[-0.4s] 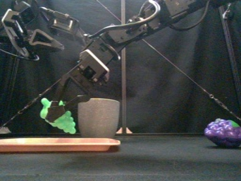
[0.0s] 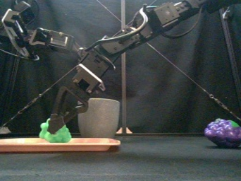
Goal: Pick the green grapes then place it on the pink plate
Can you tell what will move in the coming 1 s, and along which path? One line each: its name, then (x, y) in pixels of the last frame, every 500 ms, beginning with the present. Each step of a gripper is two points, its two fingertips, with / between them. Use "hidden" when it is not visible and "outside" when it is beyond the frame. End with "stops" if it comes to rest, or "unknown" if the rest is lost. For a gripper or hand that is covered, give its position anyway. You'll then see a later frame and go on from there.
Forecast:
right gripper: (51, 133)/(55, 128) (55, 79)/(62, 81) (90, 17)/(88, 31)

